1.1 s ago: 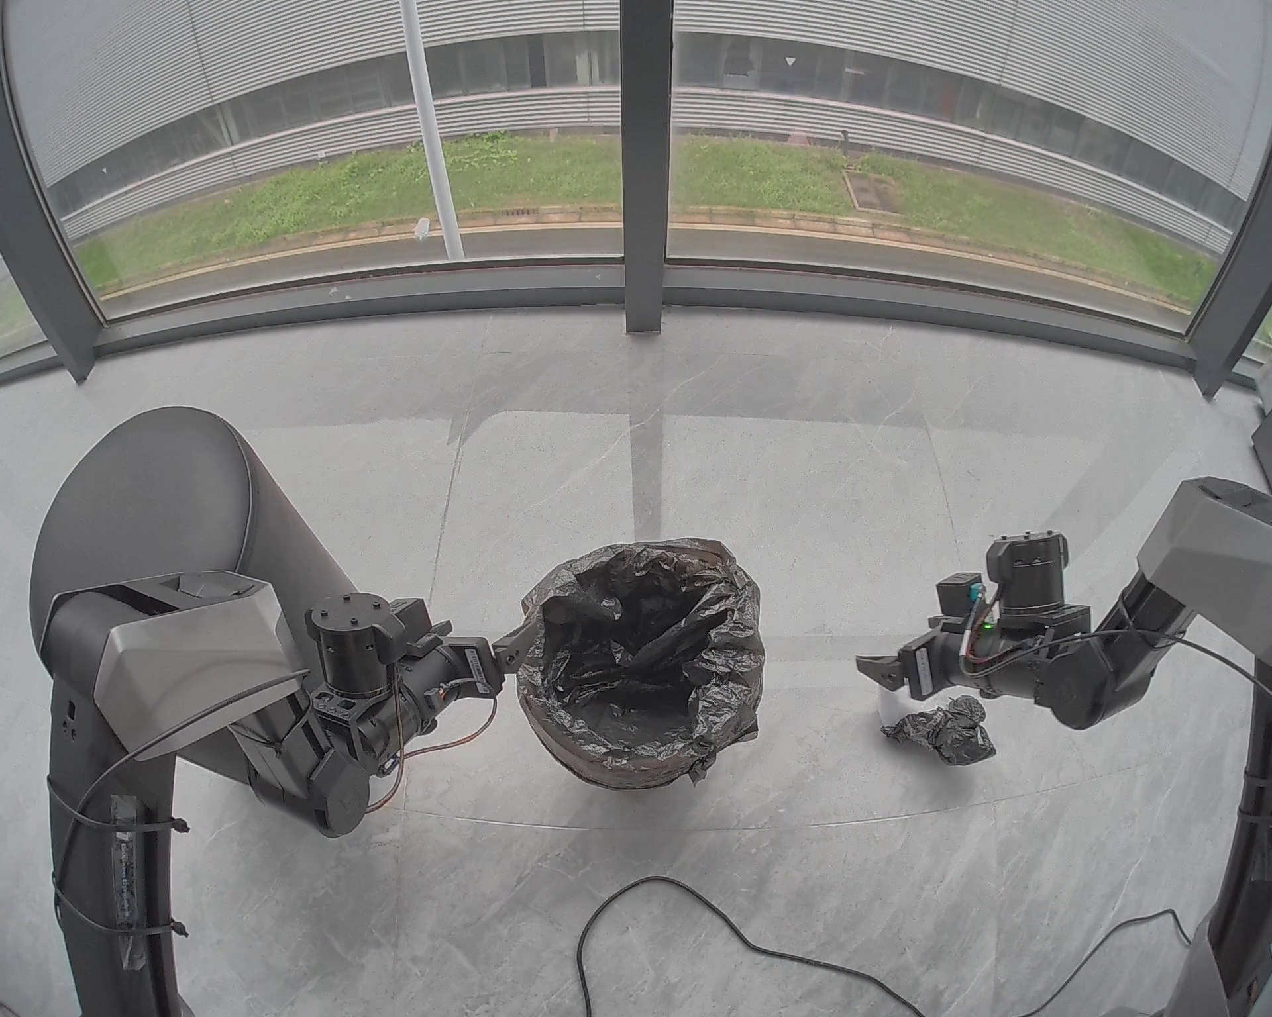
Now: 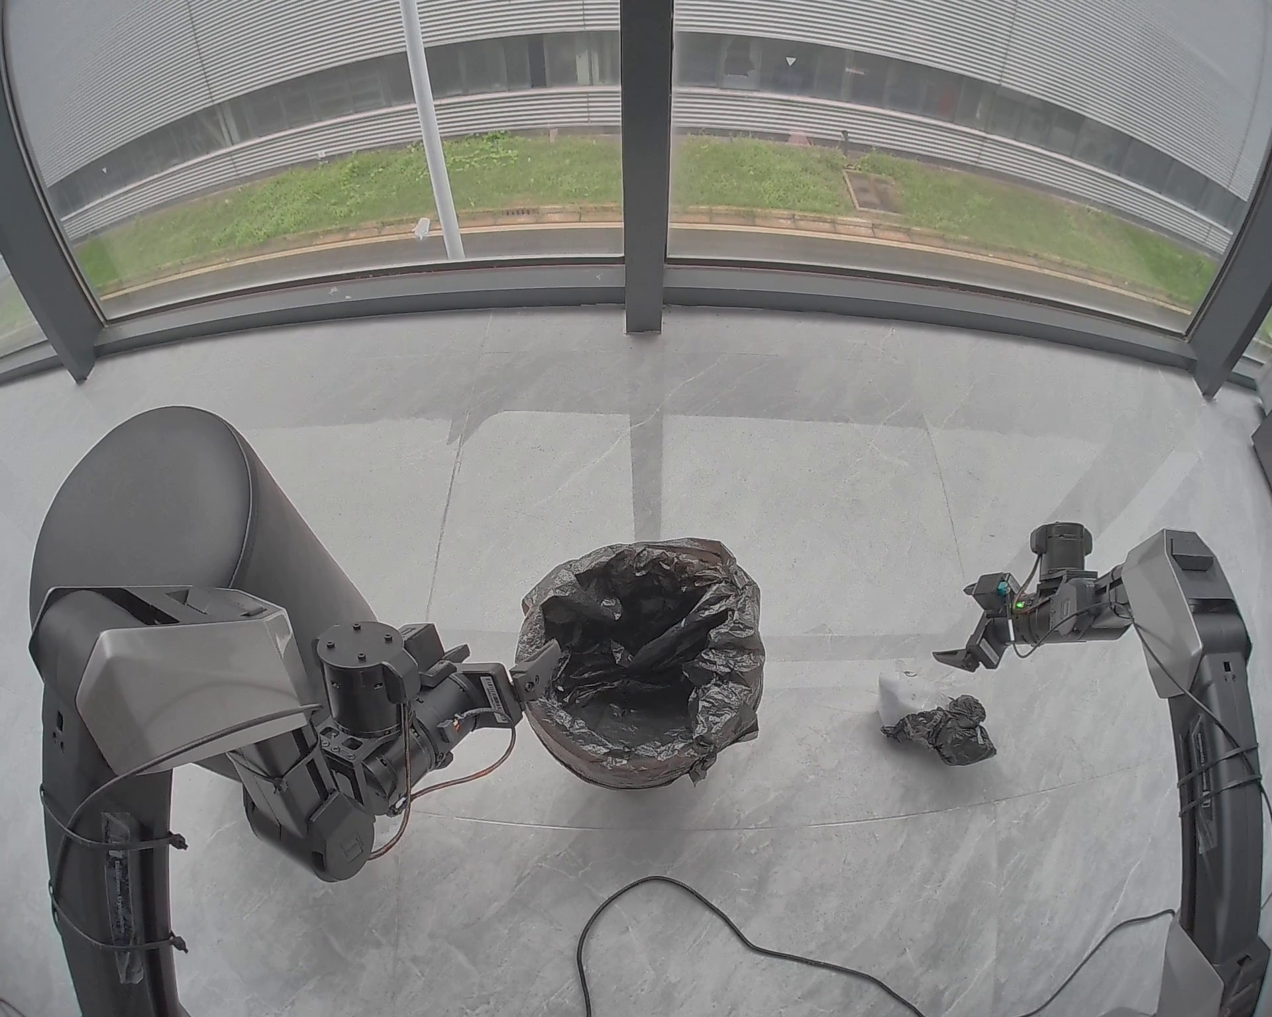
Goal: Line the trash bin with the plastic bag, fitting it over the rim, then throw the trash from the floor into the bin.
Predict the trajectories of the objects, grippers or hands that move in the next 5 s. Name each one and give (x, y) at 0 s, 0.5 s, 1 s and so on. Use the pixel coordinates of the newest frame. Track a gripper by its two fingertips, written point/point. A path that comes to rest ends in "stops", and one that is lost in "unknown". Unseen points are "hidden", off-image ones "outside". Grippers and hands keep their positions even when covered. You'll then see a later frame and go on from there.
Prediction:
white printed packet: (912, 699) (912, 699) (912, 699) (907, 716) (898, 745) (942, 661) (927, 426) (688, 366) (620, 469) (617, 551) (607, 634)
crumpled black plastic wad: (944, 731) (944, 731) (944, 732) (943, 754) (942, 789) (960, 715) (935, 507) (705, 478) (641, 571) (652, 647) (659, 686)
robot's left gripper: (472, 647)/(555, 644) (478, 662)/(561, 660) (481, 670)/(563, 668) (481, 677)/(563, 675) (484, 677)/(567, 675) (476, 638)/(558, 628) (462, 580)/(545, 563) (423, 540)/(508, 518) (372, 524)/(455, 497) (357, 522)/(439, 494) (359, 528)/(441, 499)
robot's right gripper: (942, 648)/(972, 589) (928, 687)/(954, 628) (923, 692)/(948, 633) (915, 731)/(939, 676) (898, 777)/(920, 724) (950, 671)/(953, 665) (931, 439)/(935, 432) (639, 357)/(645, 348) (631, 495)/(636, 485) (638, 575)/(650, 553) (615, 610)/(664, 524)

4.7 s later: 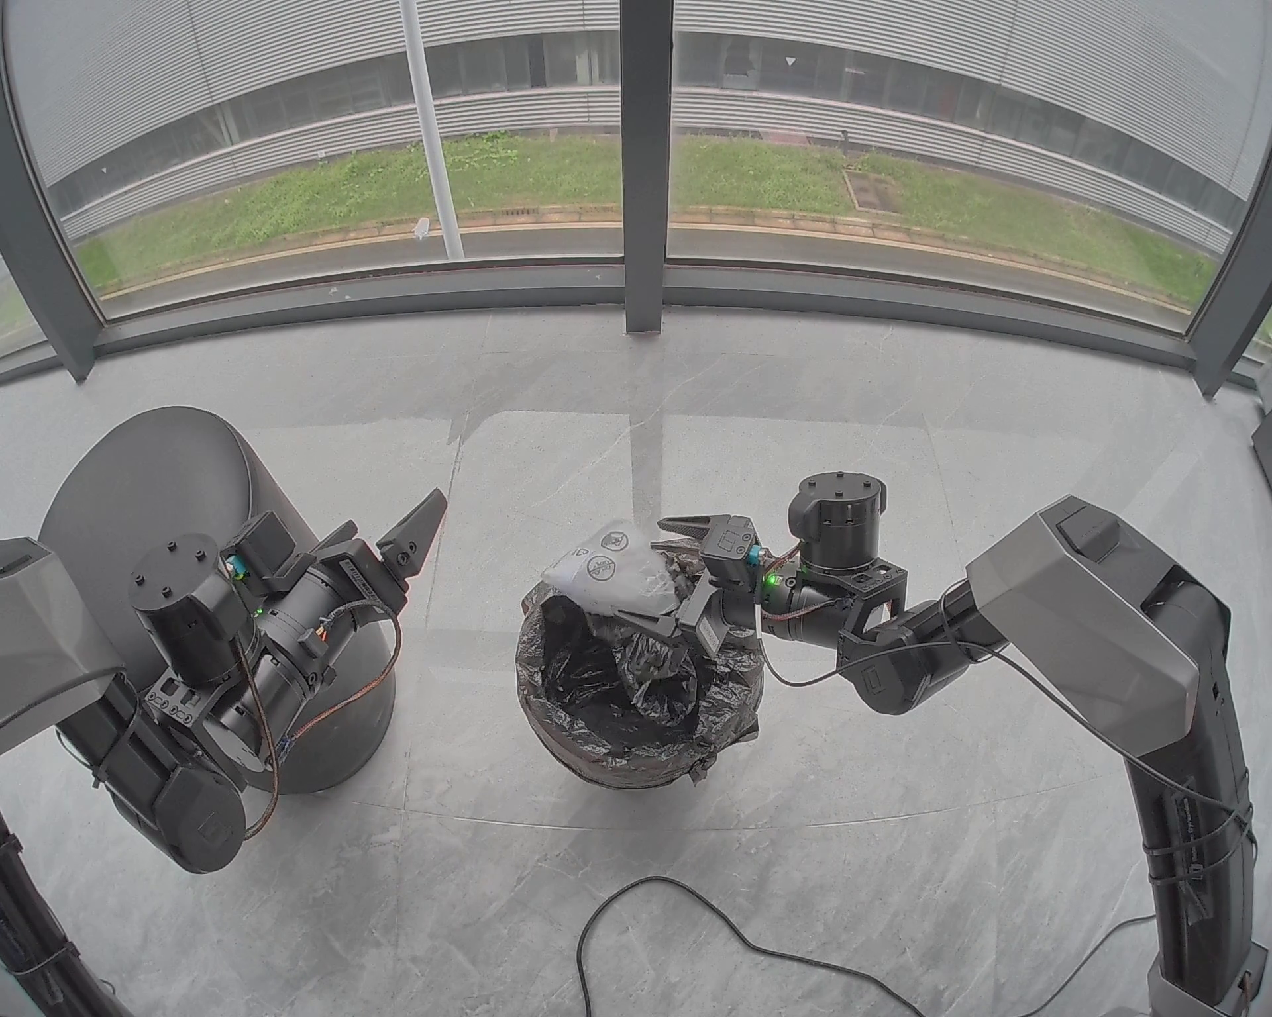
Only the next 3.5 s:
white printed packet: (610, 570) (604, 677) stops
crumpled black plastic wad: (656, 665) (662, 699) stops
robot's left gripper: (357, 524)/(439, 495) (356, 526)/(438, 498) (318, 520)/(401, 495) (251, 542)/(331, 530) (144, 641)/(210, 651) (54, 841)/(123, 841) (72, 863)/(157, 900) (56, 865)/(143, 902)
robot's right gripper: (618, 601)/(663, 522) (618, 591)/(669, 504) (792, 309)/(865, 244) (1122, 226)/(1180, 190) outside (1244, 797)/outside (1233, 818)/outside (1205, 848)/outside

